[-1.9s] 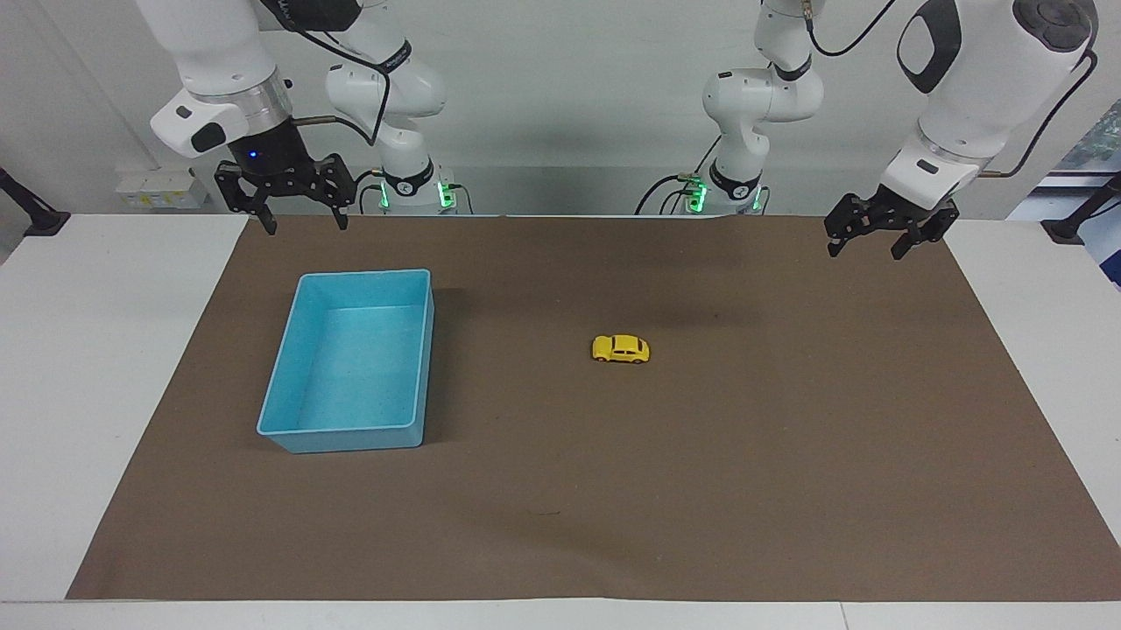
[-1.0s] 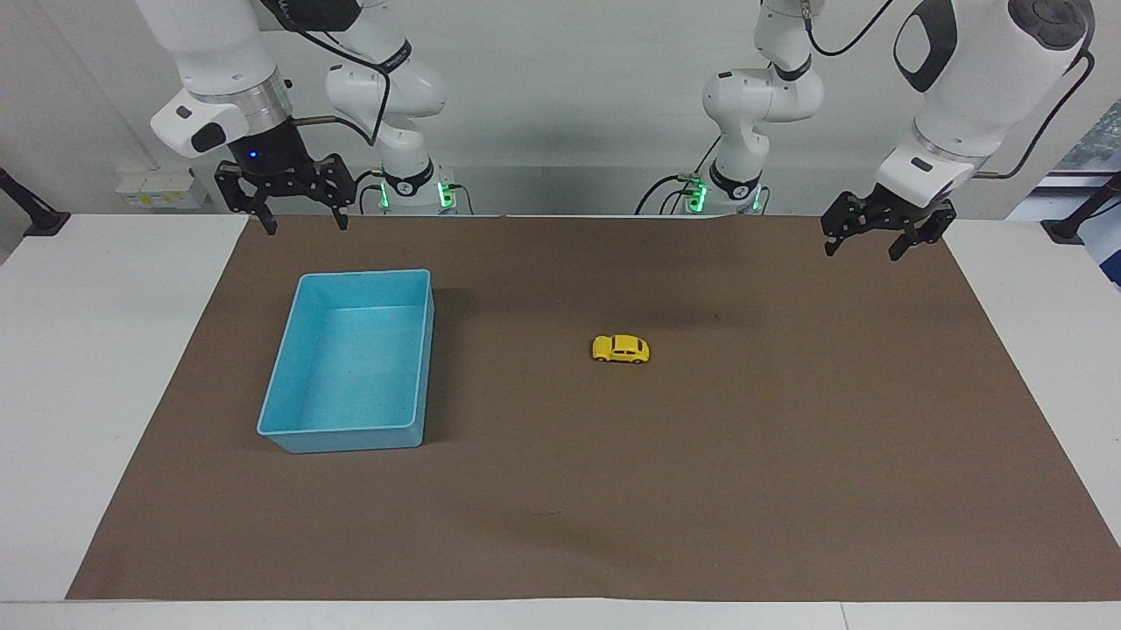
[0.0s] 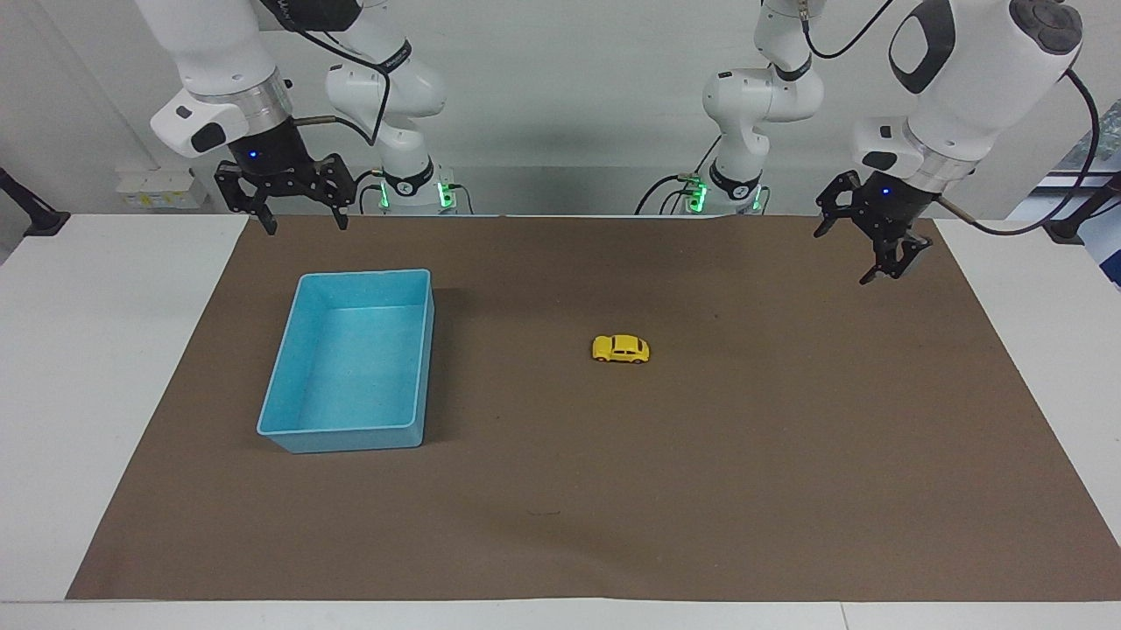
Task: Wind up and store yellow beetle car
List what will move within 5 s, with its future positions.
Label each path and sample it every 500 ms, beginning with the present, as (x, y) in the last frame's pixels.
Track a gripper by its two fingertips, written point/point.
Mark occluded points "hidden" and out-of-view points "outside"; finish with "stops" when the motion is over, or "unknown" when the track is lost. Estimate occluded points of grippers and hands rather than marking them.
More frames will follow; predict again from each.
yellow beetle toy car: (620, 348) (620, 348) (620, 348) (620, 348) (620, 348) (620, 348) (620, 348) (623, 347) (628, 348) (655, 350) (695, 353)
robot's left gripper: (822, 236)/(866, 279) (772, 257)/(798, 304) (721, 300)/(737, 347) (647, 322)/(654, 364) (626, 326)/(632, 364) (613, 323)/(624, 360) (613, 323)/(623, 359) (619, 336)/(625, 354) (624, 337)/(629, 355) (654, 340)/(658, 358) (694, 342)/(699, 361)

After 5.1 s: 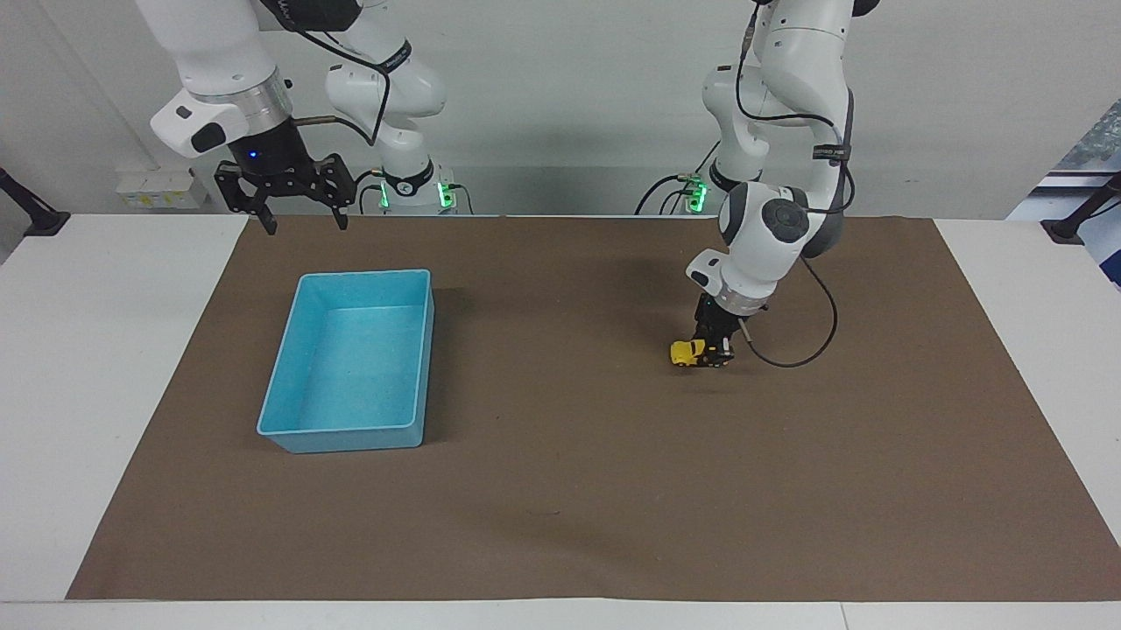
yellow beetle toy car: (699, 353) (629, 351) (537, 348) (480, 347) (459, 347) stops
robot's left gripper: (697, 343)/(702, 361) (705, 319)/(718, 360) (726, 323)/(754, 363) (782, 325)/(830, 358) (817, 320)/(877, 338) (827, 291)/(887, 293) (839, 241)/(899, 238) stops
robot's right gripper: (275, 229)/(341, 225) (275, 229)/(341, 225) (275, 229)/(341, 225) (275, 229)/(341, 225) (275, 229)/(341, 225) (275, 229)/(341, 225) (270, 226)/(336, 222) (269, 220)/(336, 211) (281, 227)/(341, 197) (303, 235)/(338, 193) (340, 272)/(357, 228)

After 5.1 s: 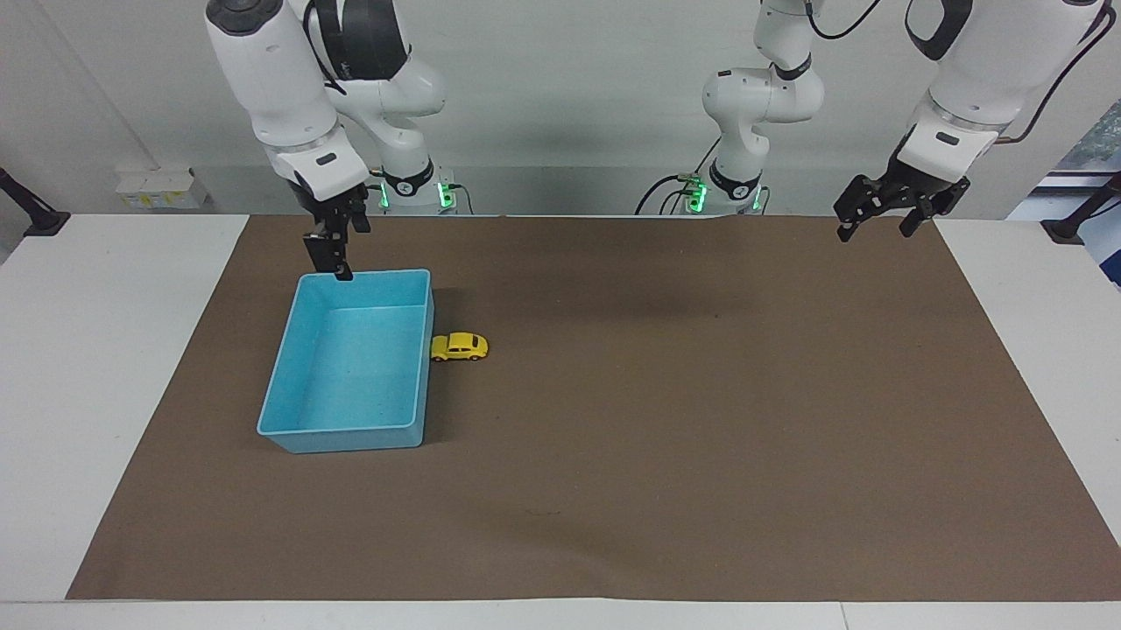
yellow beetle toy car: (459, 347) (459, 347) (459, 347) (459, 347) (459, 347) (459, 348) (475, 346) (439, 324) (366, 327) (365, 346) (371, 358)
robot's right gripper: (346, 276)/(363, 233) (389, 304)/(399, 260) (437, 341)/(445, 299) (448, 350)/(454, 311) (456, 358)/(461, 322) (459, 357)/(461, 339) (477, 354)/(480, 336) (433, 332)/(437, 312) (360, 337)/(363, 316) (364, 355)/(366, 336) (371, 371)/(373, 347)

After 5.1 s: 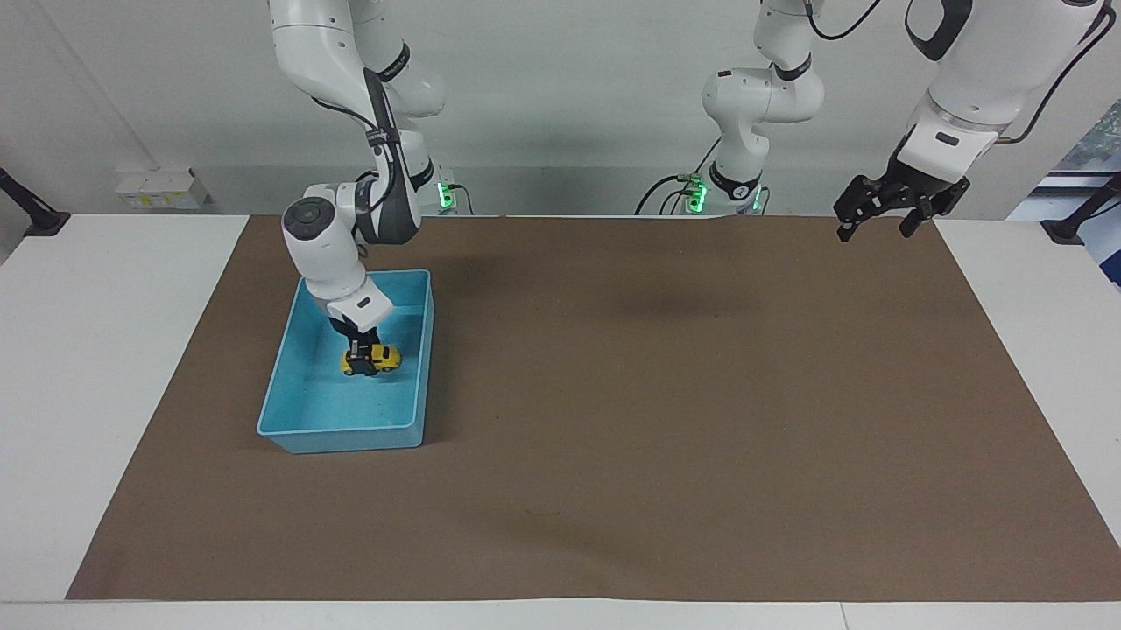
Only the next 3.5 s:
robot's right gripper: (371, 372)/(373, 345) (338, 330)/(351, 287) (310, 264)/(365, 237) (315, 249)/(374, 248) (307, 253)/(369, 252) (297, 249)/(361, 249) (288, 234)/(353, 236) (284, 234)/(349, 237)

